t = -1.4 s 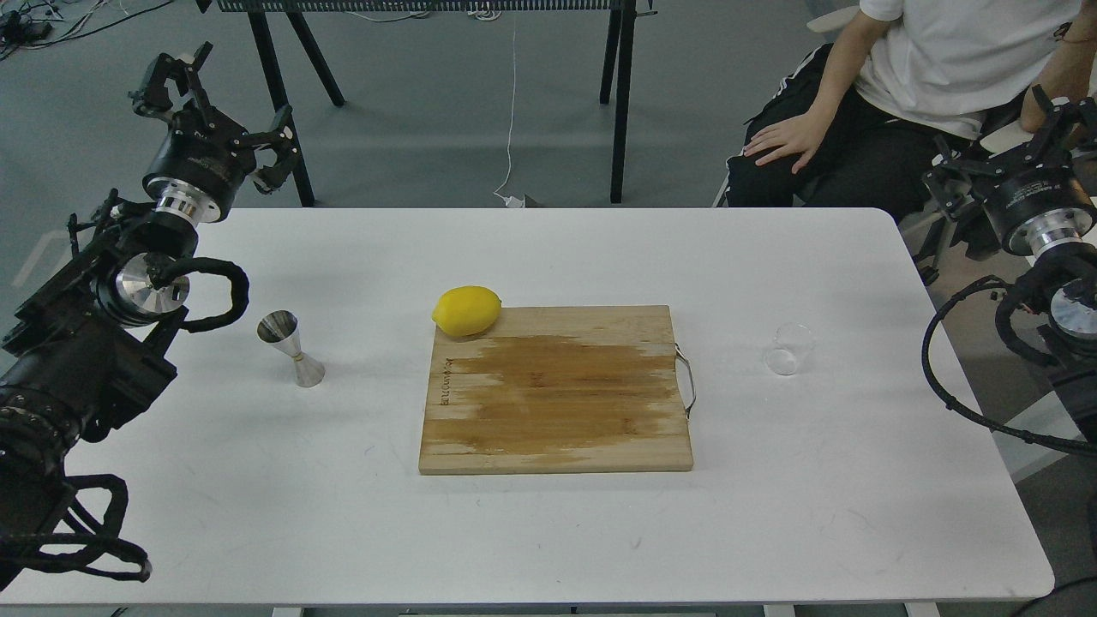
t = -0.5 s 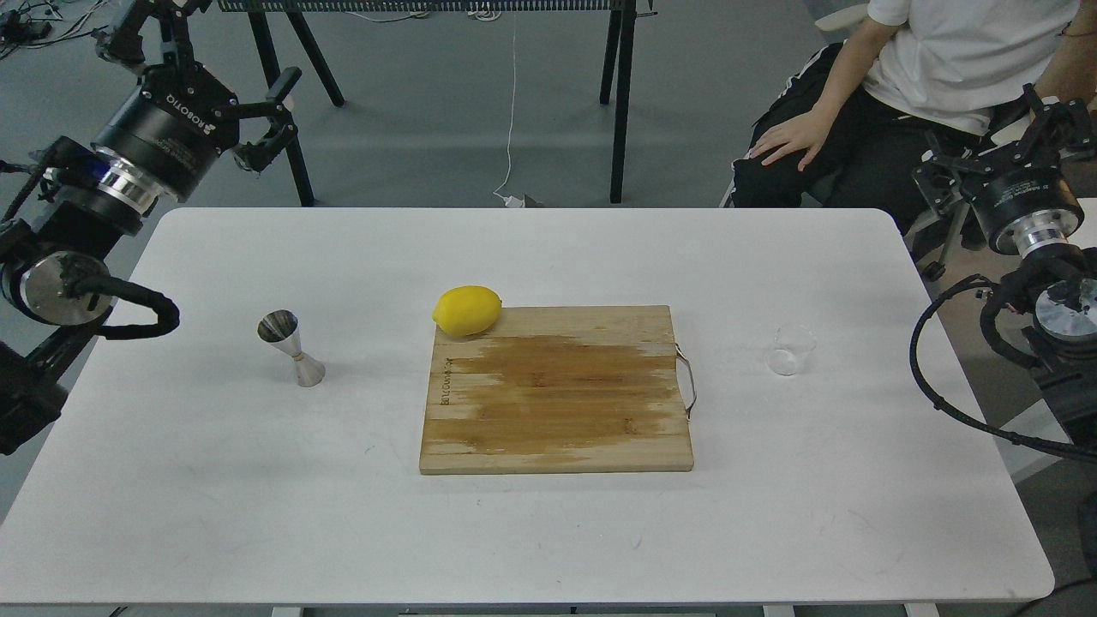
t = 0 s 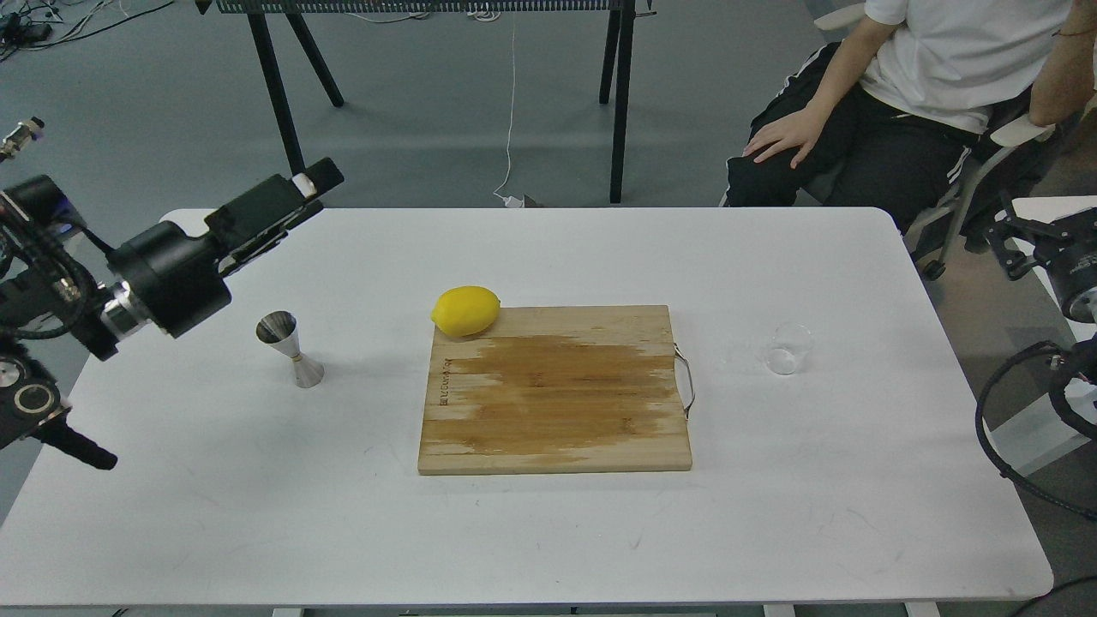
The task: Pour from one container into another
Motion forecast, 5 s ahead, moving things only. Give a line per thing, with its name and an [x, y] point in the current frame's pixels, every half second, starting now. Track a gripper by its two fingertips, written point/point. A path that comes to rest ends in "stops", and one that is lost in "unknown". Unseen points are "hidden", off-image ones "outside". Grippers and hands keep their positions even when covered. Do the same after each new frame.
steel jigger: [291, 348] [291, 348] [291, 348] [293, 344] [304, 326] [374, 279] [474, 306] [550, 331] [551, 352] stops
robot's left gripper: [338, 171]/[319, 197] [339, 406]/[290, 372] [326, 386]/[279, 366] [330, 356]/[300, 345] [315, 346]/[310, 344] [392, 273]/[388, 270] [540, 303]/[537, 300] [567, 342]/[562, 337] [575, 359]/[557, 344] [589, 374]/[553, 344] [546, 379]/[511, 346]
robot's right gripper: outside/[1010, 191] outside/[1043, 214] outside/[1048, 228] outside/[1048, 233] outside/[1050, 235] outside/[1063, 248] outside/[1093, 269] outside stops

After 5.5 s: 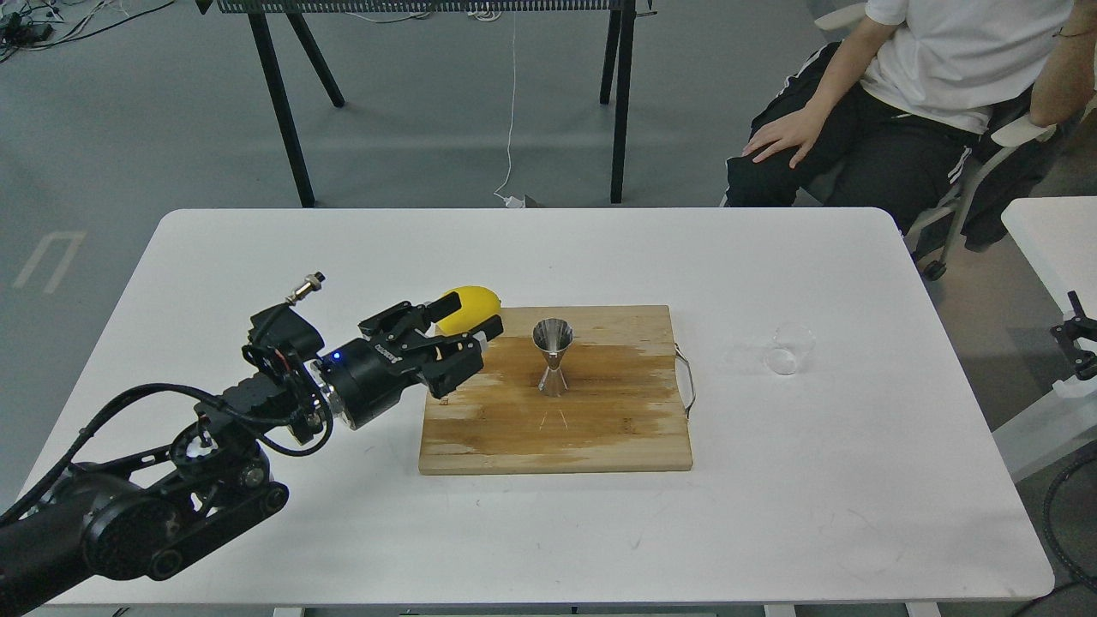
small clear glass cup: [790, 350] [790, 350] [790, 350] [790, 350] [790, 350] [790, 350] [780, 338] [747, 274] [612, 272] [583, 288] [574, 296]
robot's left gripper: [490, 299]/[452, 285] [299, 86]/[332, 150] [173, 131]/[251, 182] [170, 139]/[249, 187] [162, 137]/[242, 185] [164, 131]/[244, 181] [140, 104]/[226, 156] [134, 102]/[221, 155] stops
robot's right gripper: outside/[1080, 292] outside/[1070, 291] [1014, 314]/[931, 334] [867, 355]/[798, 365] [846, 357]/[781, 365] [827, 339]/[774, 347] [794, 335]/[767, 340] [746, 254]/[720, 267] [614, 250]/[596, 276] [584, 256]/[575, 285] [574, 262]/[570, 290]

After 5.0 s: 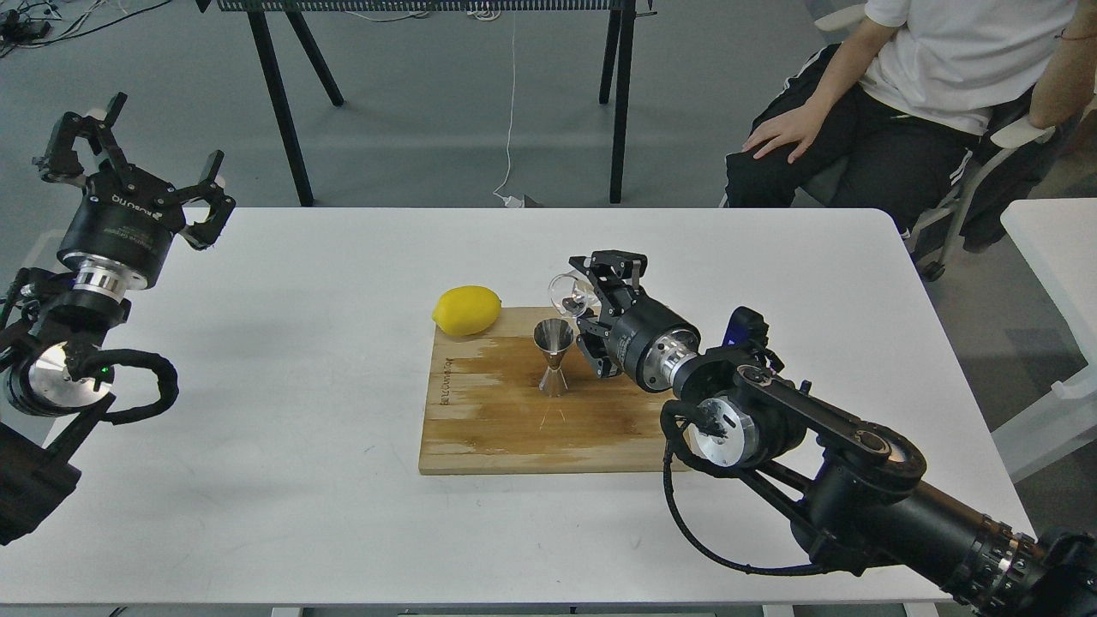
small clear glass cup: [574, 297] [569, 303] [564, 303] [562, 300] [561, 300] [559, 292] [553, 292] [584, 270] [691, 260] [792, 305] [802, 344]
robot's left gripper: [126, 100]/[214, 153] [123, 100]/[211, 153] [123, 100]/[211, 153] [123, 100]/[211, 153] [124, 100]/[212, 153] [120, 98]/[209, 151] [114, 97]/[203, 150] [112, 96]/[202, 150] [113, 98]/[203, 151] [94, 105]/[185, 155] [82, 95]/[177, 146]
robot's right gripper: [574, 262]/[570, 290] [566, 269]/[567, 296] [564, 262]/[567, 288] [561, 262]/[567, 286] [556, 268]/[565, 289] [549, 270]/[559, 289] [531, 271]/[545, 284] [557, 261]/[573, 271] [693, 213]/[683, 242] [808, 285]/[783, 302] [809, 331]/[776, 346]

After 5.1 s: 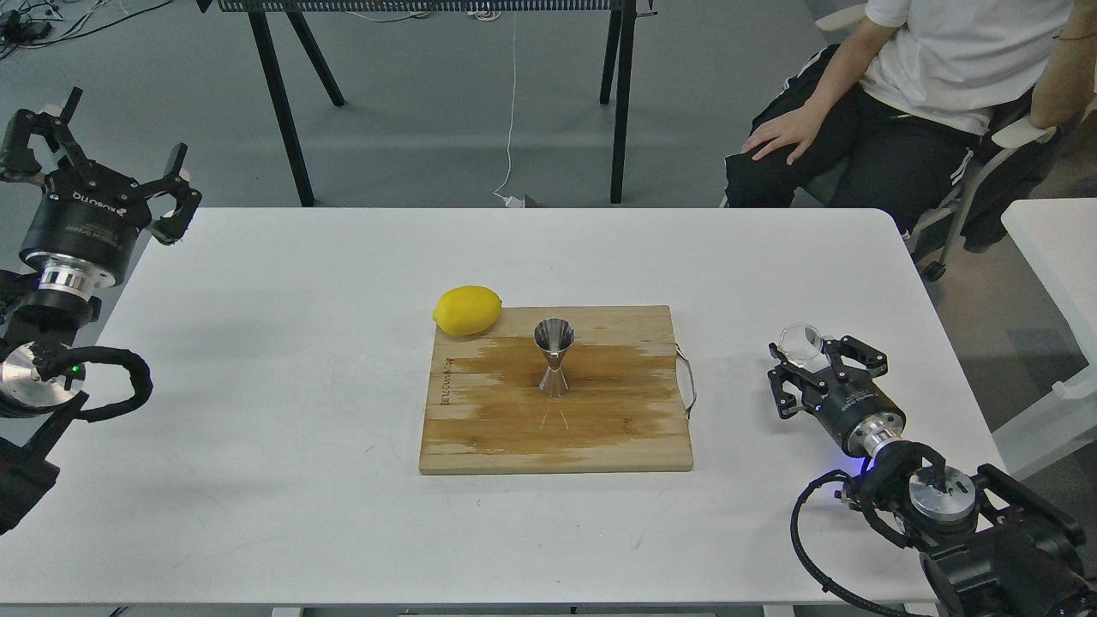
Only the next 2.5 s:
robot's right gripper: [813, 332]/[778, 346] [831, 344]/[779, 363] [827, 338]/[797, 348] [840, 340]/[783, 352] [818, 340]/[774, 348] [823, 348]/[764, 357]

